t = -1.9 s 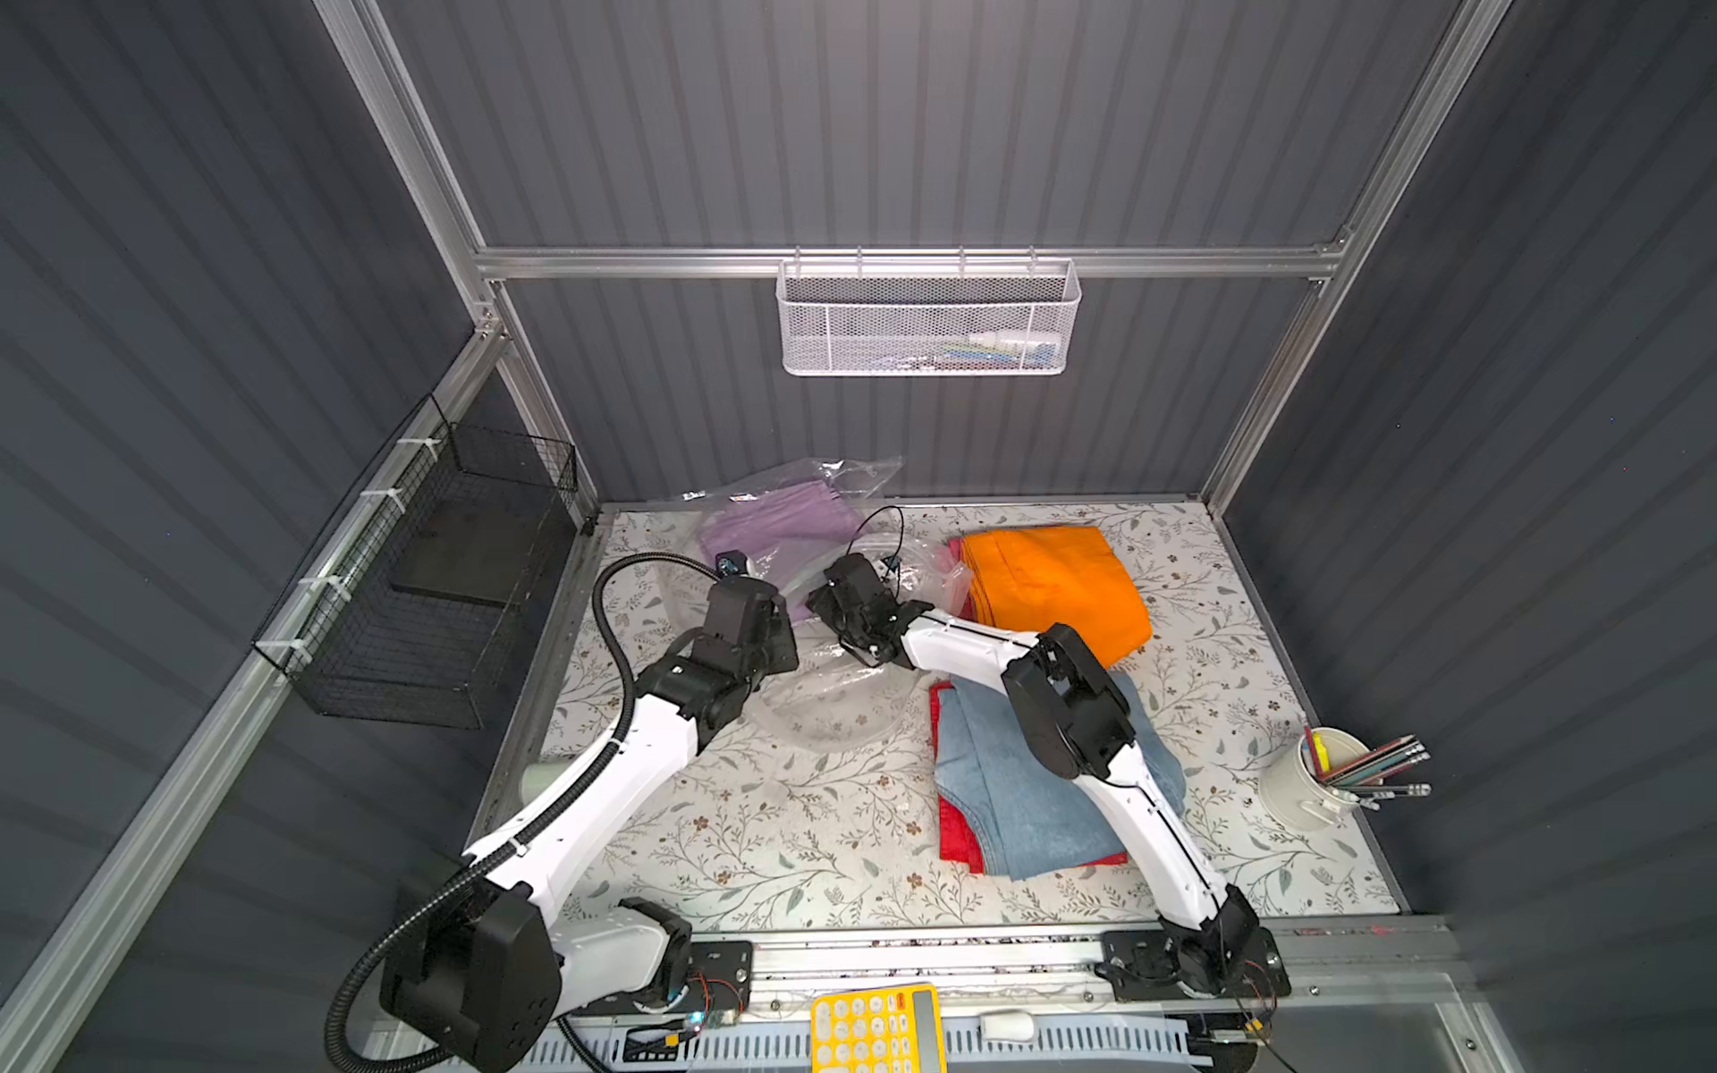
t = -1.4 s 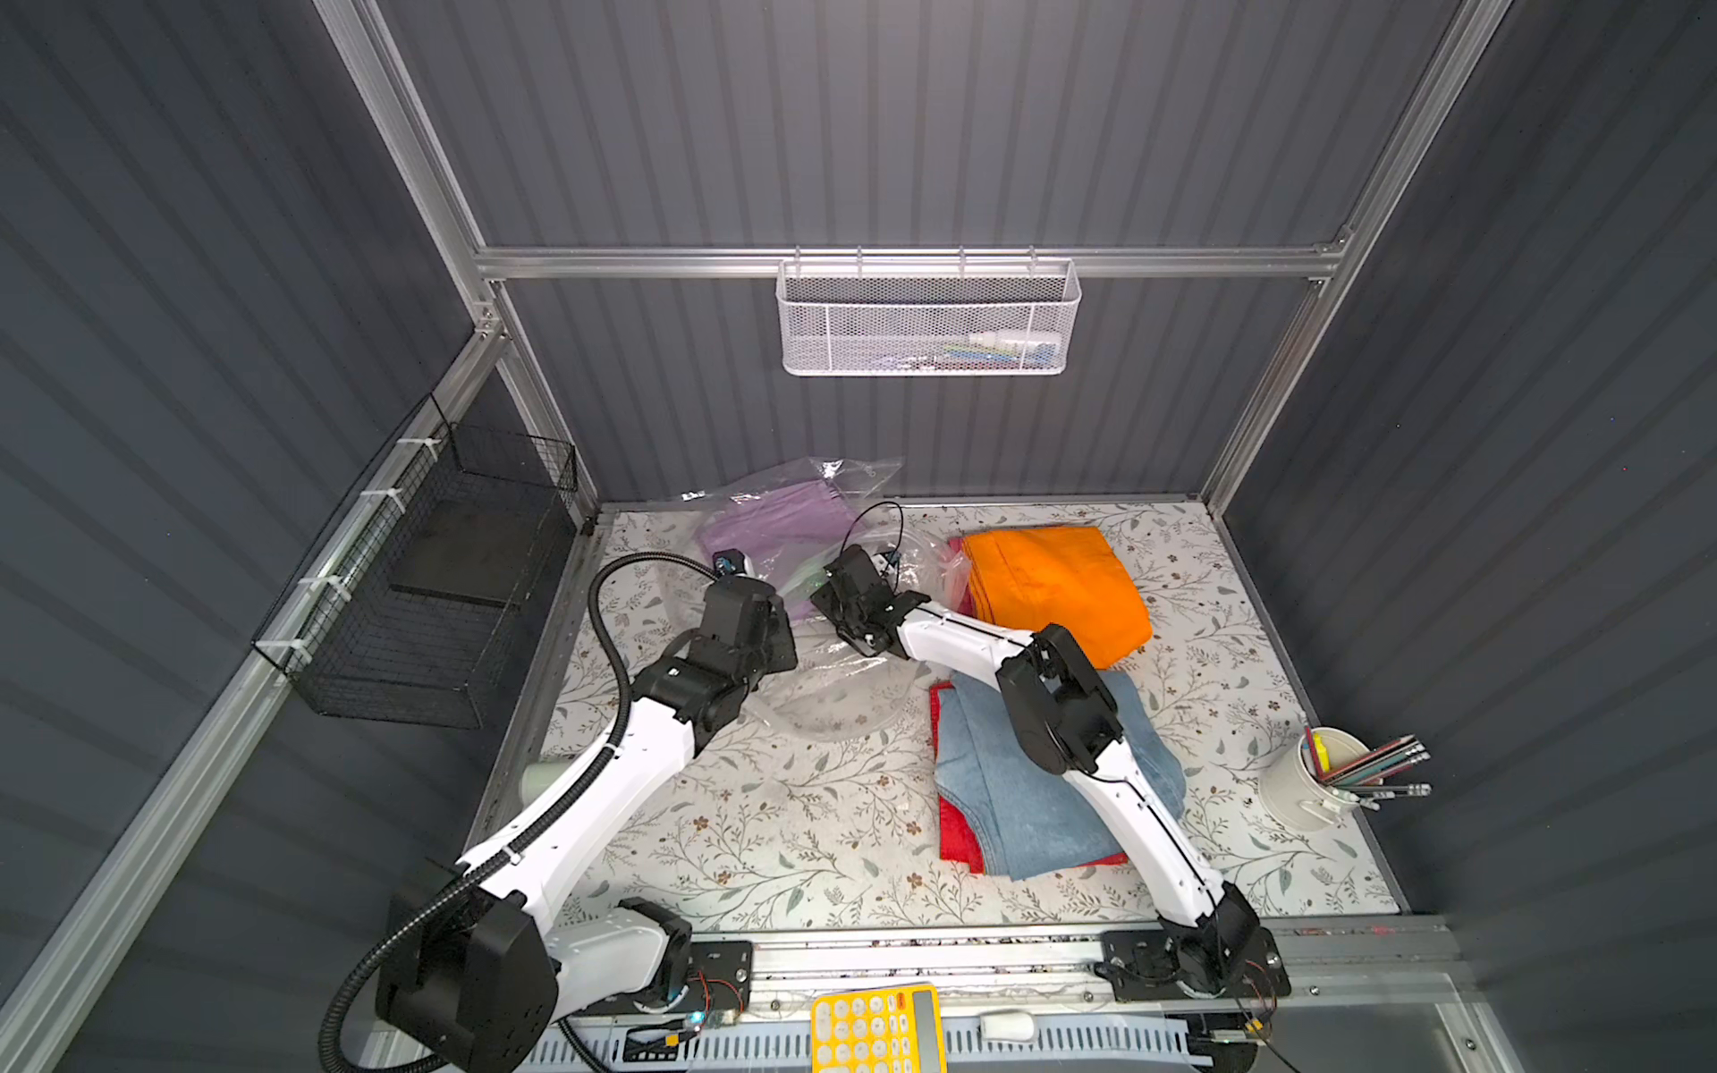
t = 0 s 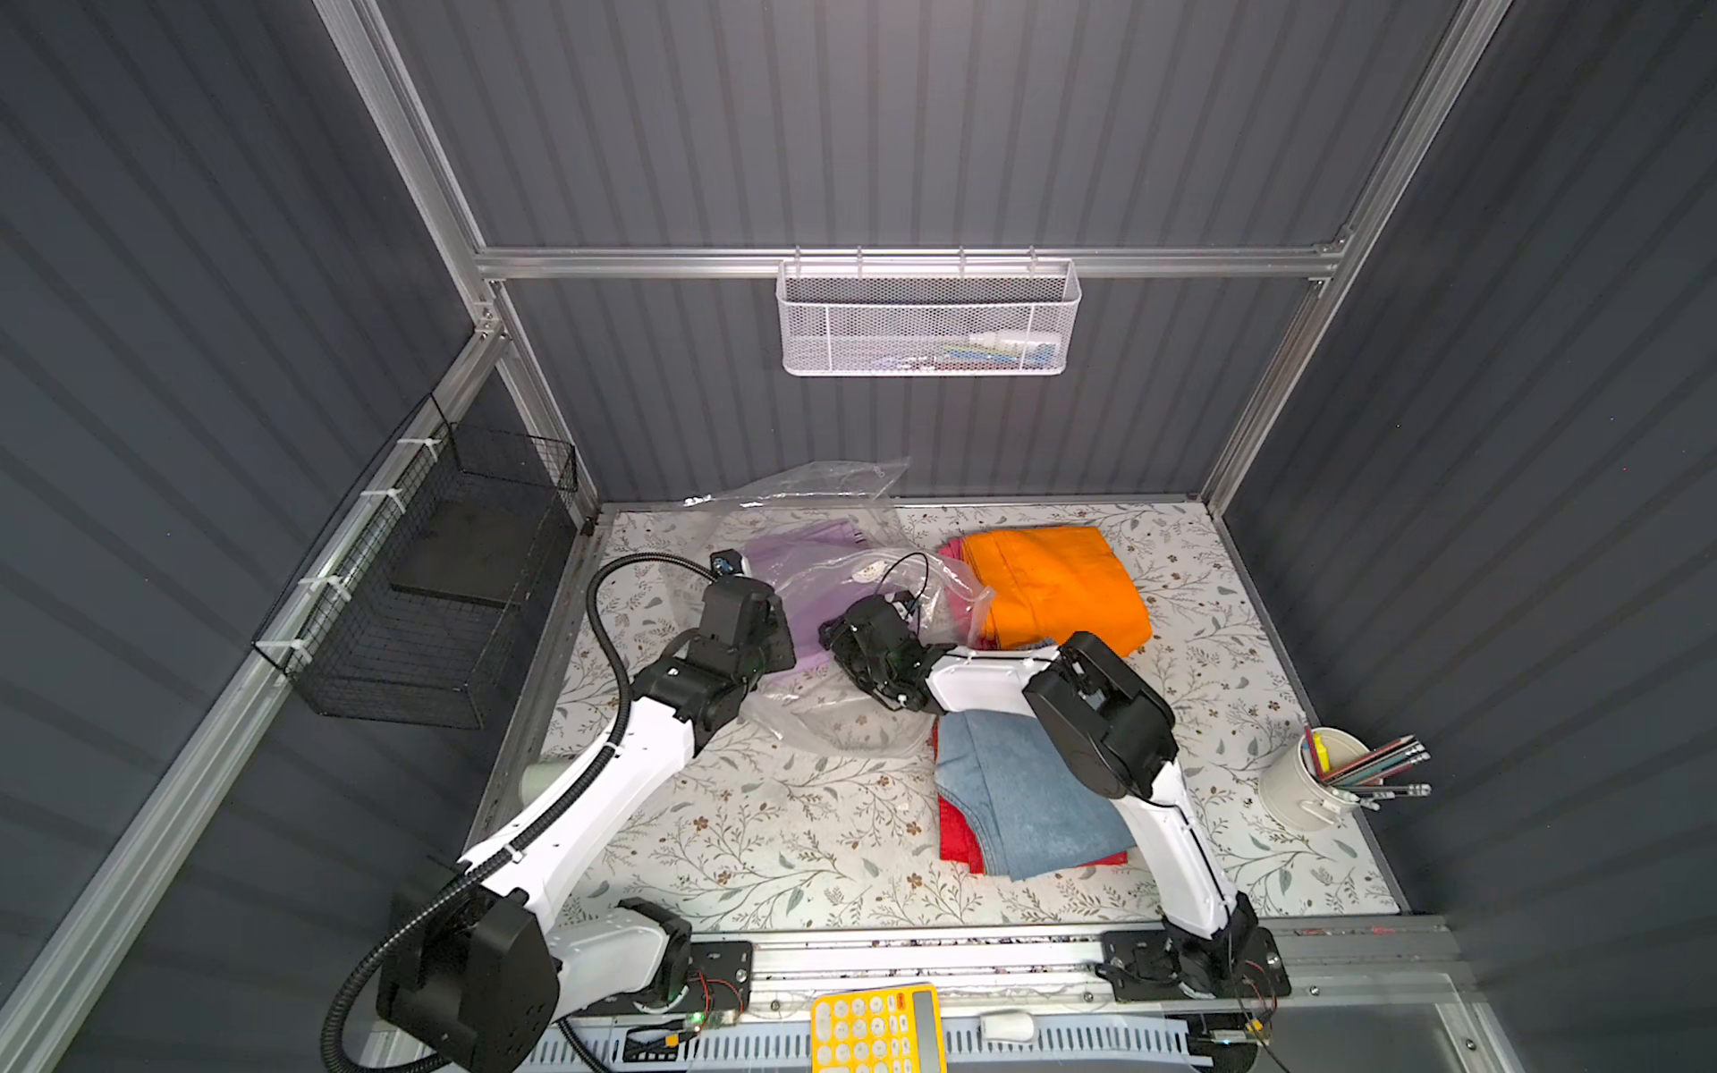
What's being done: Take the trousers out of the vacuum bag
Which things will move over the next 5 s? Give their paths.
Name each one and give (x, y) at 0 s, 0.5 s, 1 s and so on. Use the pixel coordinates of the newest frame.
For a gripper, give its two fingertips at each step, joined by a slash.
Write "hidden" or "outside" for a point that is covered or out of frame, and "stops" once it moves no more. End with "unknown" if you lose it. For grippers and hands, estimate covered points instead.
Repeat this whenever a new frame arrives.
lilac trousers: (818, 579) (816, 579) (814, 579) (816, 591) (816, 623) (828, 640) (806, 673) (812, 675) (816, 673) (832, 641) (853, 598)
right gripper: (818, 633)/(834, 620) (822, 617)/(837, 603) (825, 602)/(839, 586) (828, 602)/(841, 590) (823, 622)/(832, 630) (837, 618)/(845, 636) (821, 634)/(829, 652) (831, 641)/(839, 659) (838, 613)/(849, 632) (844, 577)/(855, 597) (855, 533)/(866, 549)

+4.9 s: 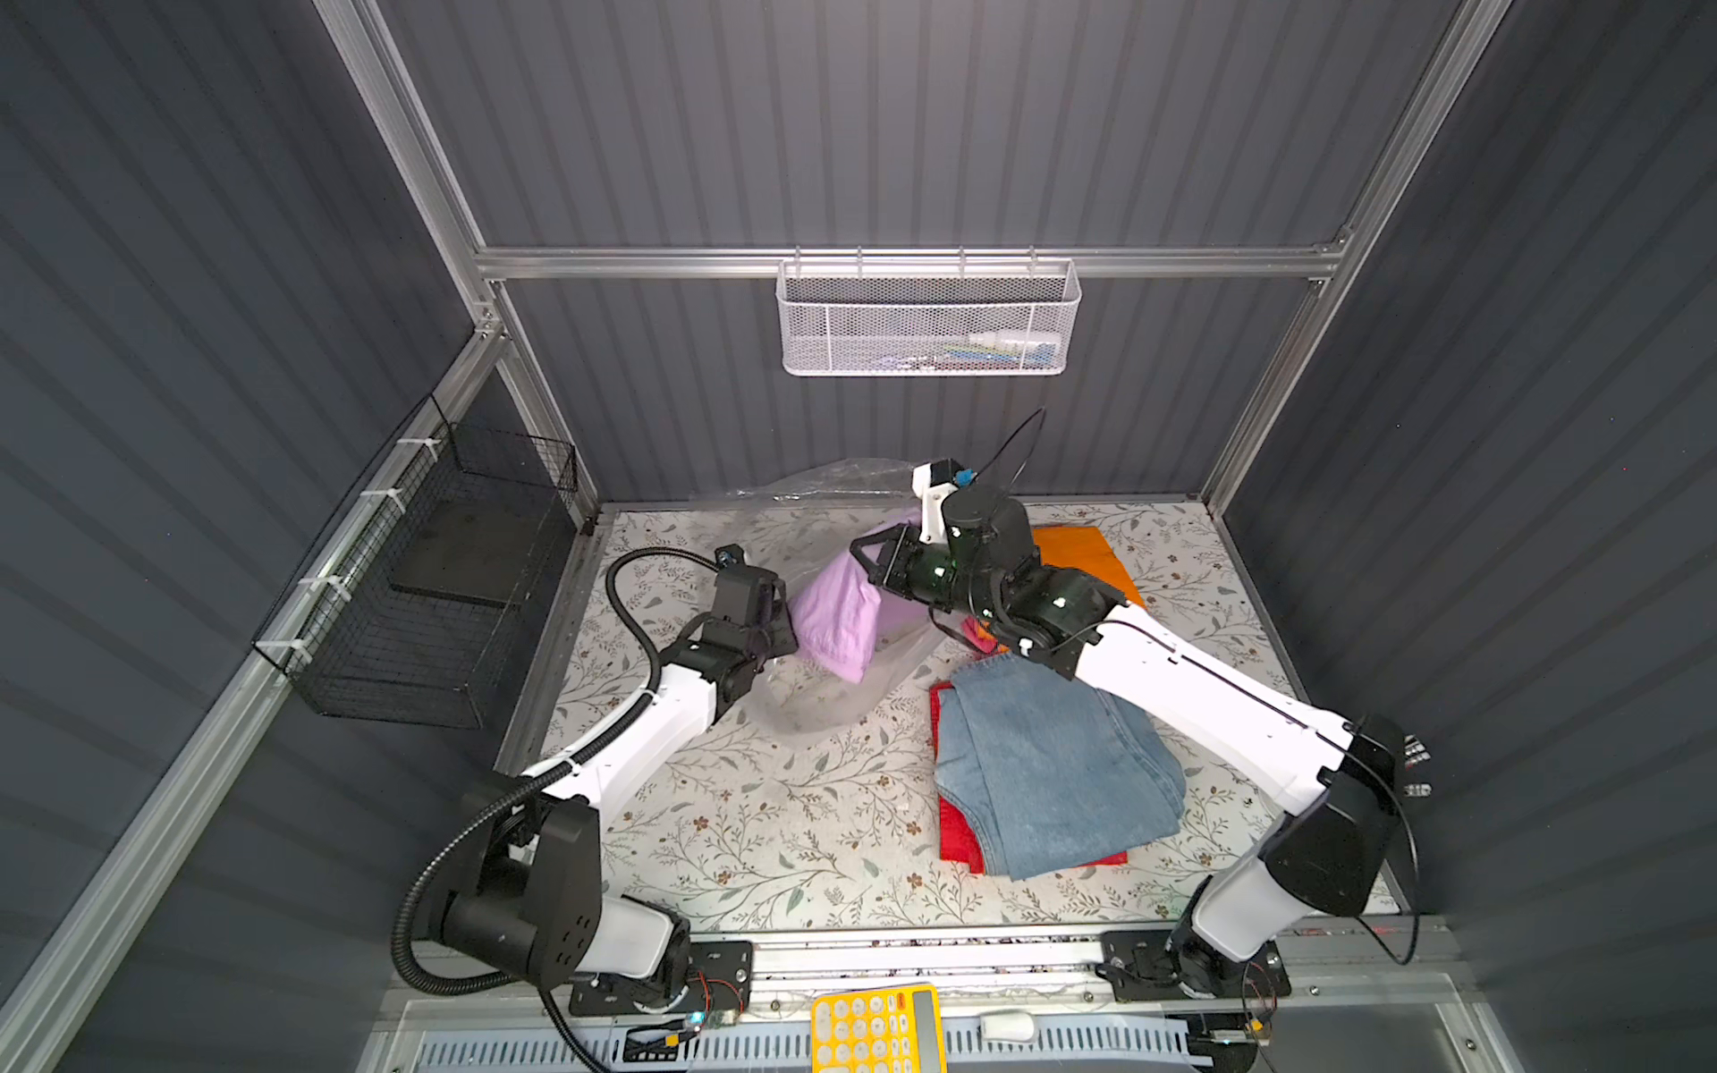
lilac trousers: (853, 609) (851, 554) (847, 503) (894, 458) (1047, 469) (1063, 571) (1049, 611) (1025, 714) (1033, 740) stops
clear plastic vacuum bag: (837, 590) (846, 594) (849, 612) (851, 618) (825, 597) (816, 586) (802, 582) stops
left gripper: (786, 614)/(773, 620) (789, 618)/(776, 623) (791, 621)/(778, 627) (788, 627)/(775, 633) (771, 625)/(758, 631) (755, 602)/(741, 608) (734, 578)/(721, 584) (727, 571)/(714, 577) stops
right gripper: (850, 545)/(861, 561) (869, 487)/(879, 499) (873, 424)/(881, 432) (921, 376)/(929, 384) (1084, 391)/(1092, 399) (1093, 491)/(1099, 499) (1082, 550)/(1088, 558) (1057, 679)/(1062, 687) (1046, 781)/(1054, 791) (1121, 748)/(1138, 786) (1057, 736)/(1071, 770)

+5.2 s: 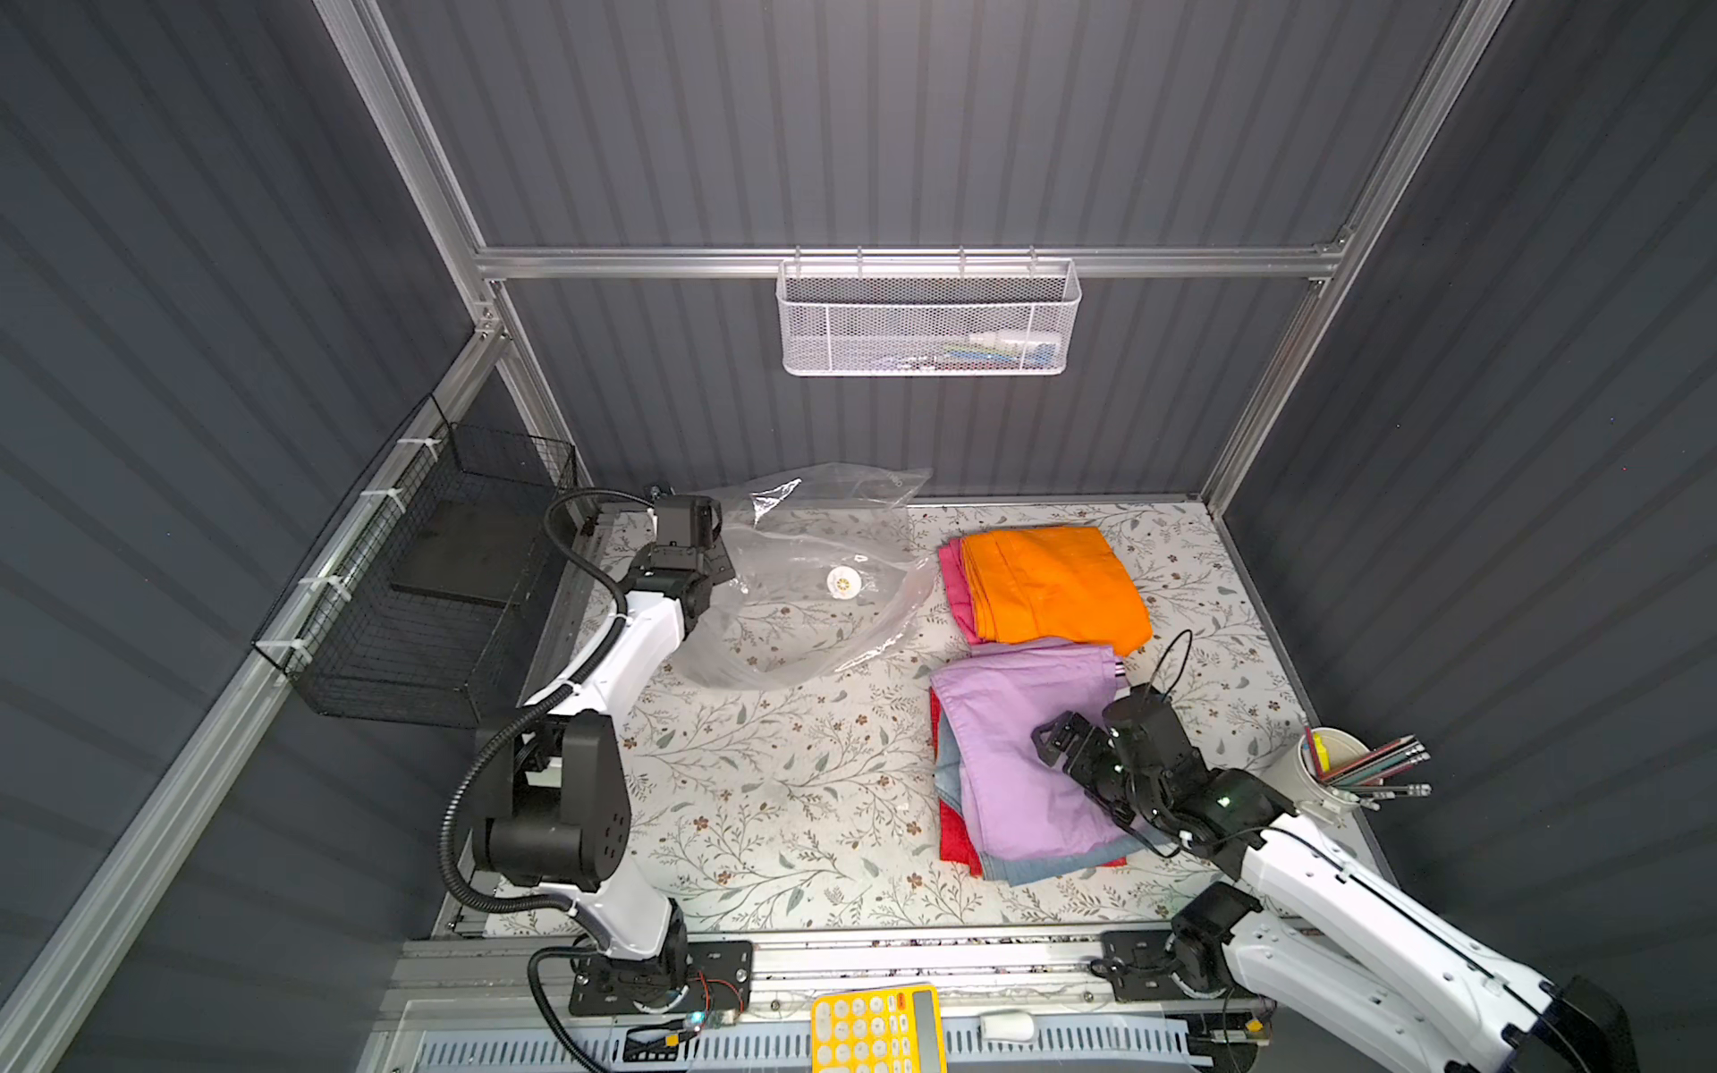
clear plastic vacuum bag: (794, 574) (790, 579) (785, 583) (774, 591) (767, 607) (767, 634) (767, 653) (764, 670) (755, 690) (759, 651) (761, 627)
left gripper: (727, 555)/(714, 561) (718, 546)/(718, 572) (709, 537)/(723, 583) (704, 537)/(723, 591) (709, 521)/(730, 574) (714, 505)/(737, 556) (728, 527)/(751, 575) (751, 602)/(774, 645) (764, 662)/(787, 701) (766, 620)/(787, 659) (765, 604)/(785, 645)
right gripper: (1036, 732)/(1049, 765) (970, 682)/(985, 714) (904, 632)/(922, 664) (897, 602)/(917, 637) (879, 525)/(902, 565) (831, 574)/(854, 607) (834, 640)/(852, 668) (827, 643)/(846, 677) (810, 668)/(818, 704) (811, 633)/(809, 666) (815, 621)/(815, 654)

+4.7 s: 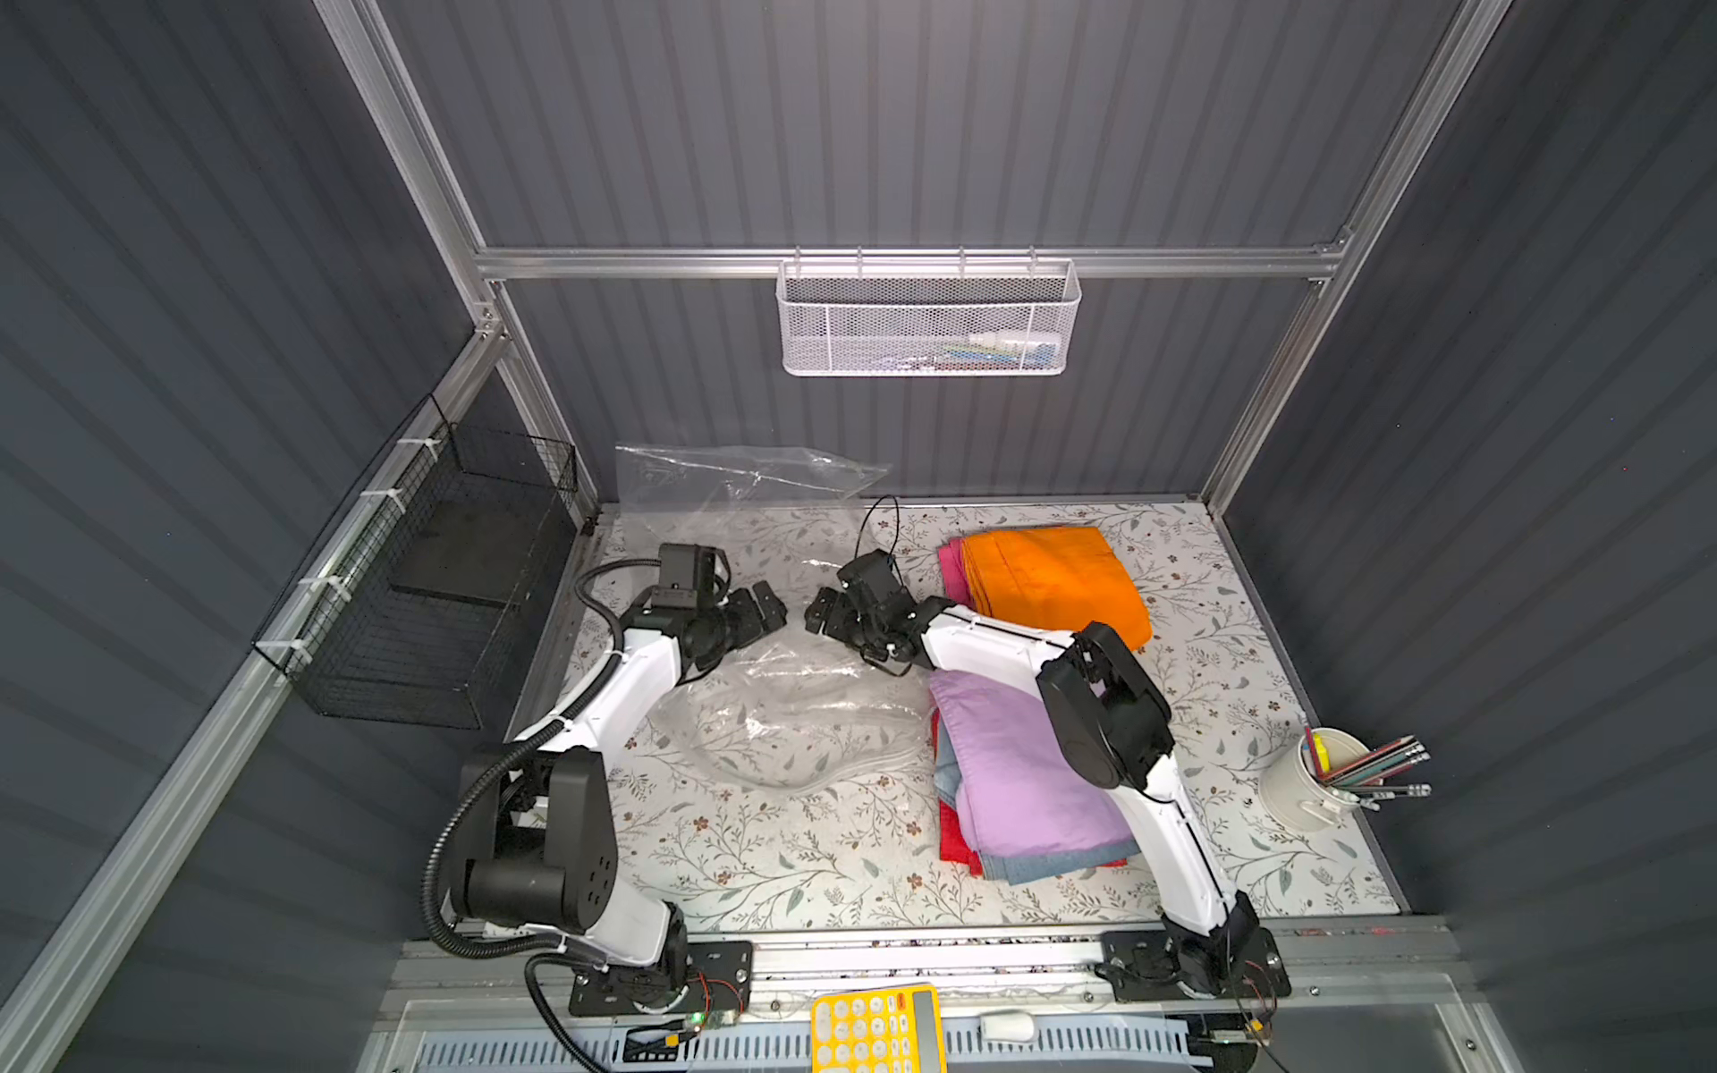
clear plastic vacuum bag: (765, 620) (759, 632) (752, 643) (748, 648) (743, 651) (739, 652) (736, 638) stops
left gripper: (765, 582)/(786, 622) (765, 618)/(785, 660) (765, 654)/(783, 696) (765, 665)/(783, 708) (766, 660)/(785, 703) (764, 652)/(784, 695) (760, 634)/(779, 674) (763, 660)/(785, 696) (775, 719)/(801, 754) (782, 715)/(806, 748) (783, 675)/(804, 711)
right gripper: (813, 598)/(810, 630) (816, 637)/(818, 669) (822, 680)/(830, 711) (827, 686)/(834, 715) (819, 734)/(835, 769) (816, 776)/(832, 816) (809, 744)/(818, 781) (804, 688)/(809, 723) (813, 679)/(818, 714) (830, 716)/(835, 747) (838, 734)/(845, 763)

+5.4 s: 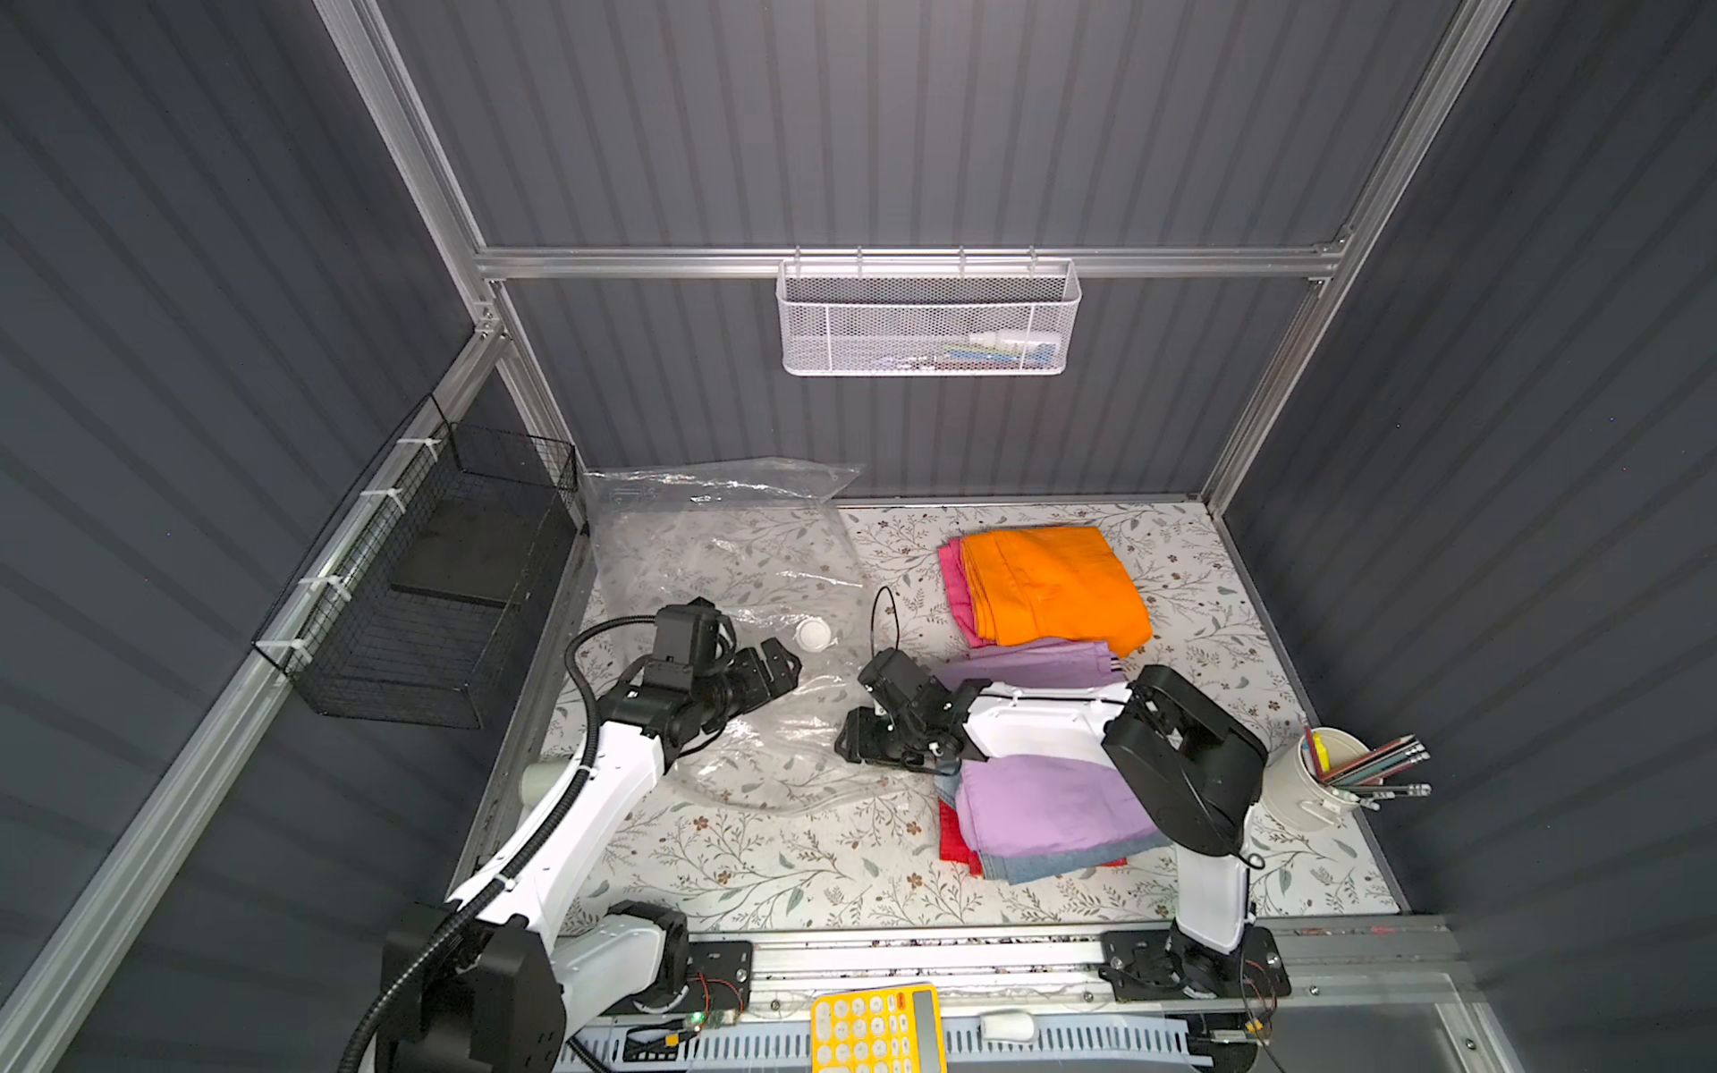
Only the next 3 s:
left gripper: (783, 638)/(799, 679) (774, 655)/(792, 695) (760, 657)/(779, 700) (694, 639)/(736, 668) (627, 685)/(713, 666) (634, 672)/(717, 654) (636, 664)/(719, 645)
right gripper: (840, 732)/(848, 762) (840, 710)/(849, 741) (873, 671)/(882, 708) (1035, 600)/(1068, 642) (1112, 644)/(1204, 658) stops

